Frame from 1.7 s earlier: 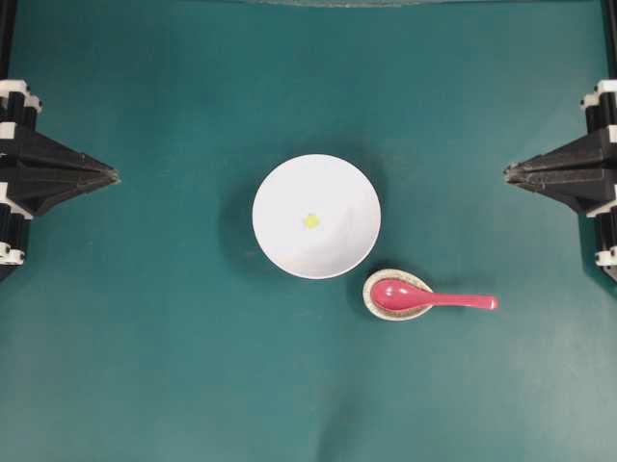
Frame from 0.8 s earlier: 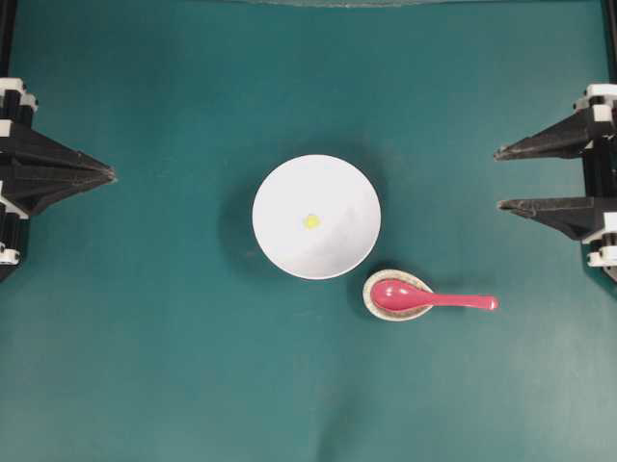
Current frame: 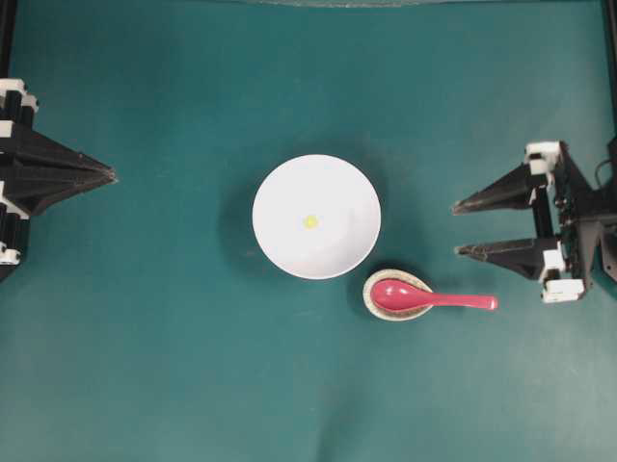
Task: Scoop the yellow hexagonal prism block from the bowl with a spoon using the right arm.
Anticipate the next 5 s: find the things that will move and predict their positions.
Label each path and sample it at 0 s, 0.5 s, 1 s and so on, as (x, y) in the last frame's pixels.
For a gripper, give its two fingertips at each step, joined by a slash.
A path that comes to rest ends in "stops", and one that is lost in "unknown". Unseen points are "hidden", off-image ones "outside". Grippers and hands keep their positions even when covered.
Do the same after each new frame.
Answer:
red spoon: (428, 297) (428, 297) (428, 297) (428, 297) (428, 297) (428, 297) (428, 297) (428, 297) (428, 297) (428, 292) (429, 283)
robot's right gripper: (472, 263)/(463, 197) (458, 302)/(453, 242) (454, 326)/(451, 267) (447, 324)/(448, 267) (449, 324)/(449, 268) (449, 324)/(449, 268) (447, 321)/(447, 272) (447, 320)/(447, 274) (447, 320)/(447, 274) (446, 314)/(446, 280) (451, 313)/(450, 278)

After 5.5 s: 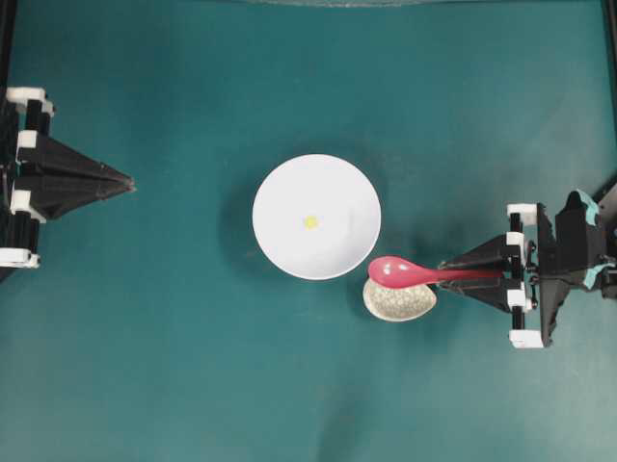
red spoon: (430, 273) (420, 248) (409, 222) (384, 217) (365, 218) (364, 218) (357, 217) (337, 212) (319, 202) (319, 195) (330, 198)
yellow hexagonal block: (311, 221) (311, 221) (311, 221) (311, 221) (311, 221) (311, 221) (307, 219) (290, 211) (281, 200) (289, 195) (297, 198)
robot's left gripper: (128, 180)/(127, 191) (122, 180)/(121, 191) (115, 179)/(115, 189) (115, 179)/(114, 189) (115, 179)/(114, 189) (113, 178)/(113, 189) stops
robot's right gripper: (450, 292)/(450, 257) (438, 264)/(439, 229) (426, 236)/(427, 202) (407, 229)/(407, 196) (381, 233)/(380, 201) (378, 231)/(379, 198) (373, 229)/(374, 198) (349, 225)/(351, 194) (333, 211)/(336, 180) (335, 208)/(339, 176) (344, 212)/(350, 180)

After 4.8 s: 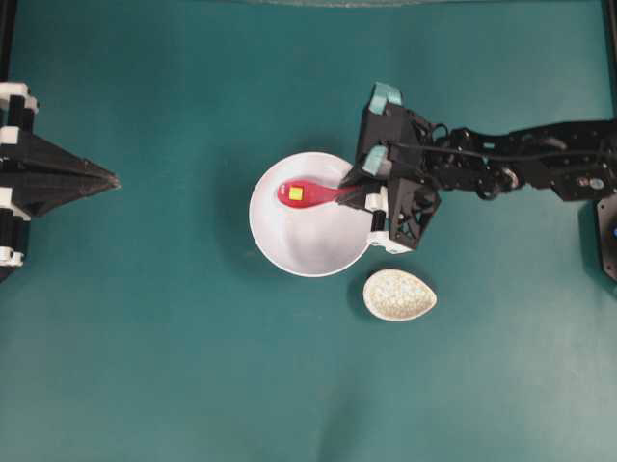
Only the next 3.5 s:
red spoon: (328, 193) (330, 201) (330, 199) (334, 190) (338, 182) stops
yellow hexagonal block: (296, 193) (295, 200) (294, 198) (297, 189) (300, 181) stops
robot's right gripper: (341, 208)/(347, 176) (343, 219)/(349, 187) (346, 215)/(352, 182) (354, 201)/(359, 164) (364, 198)/(368, 160) stops

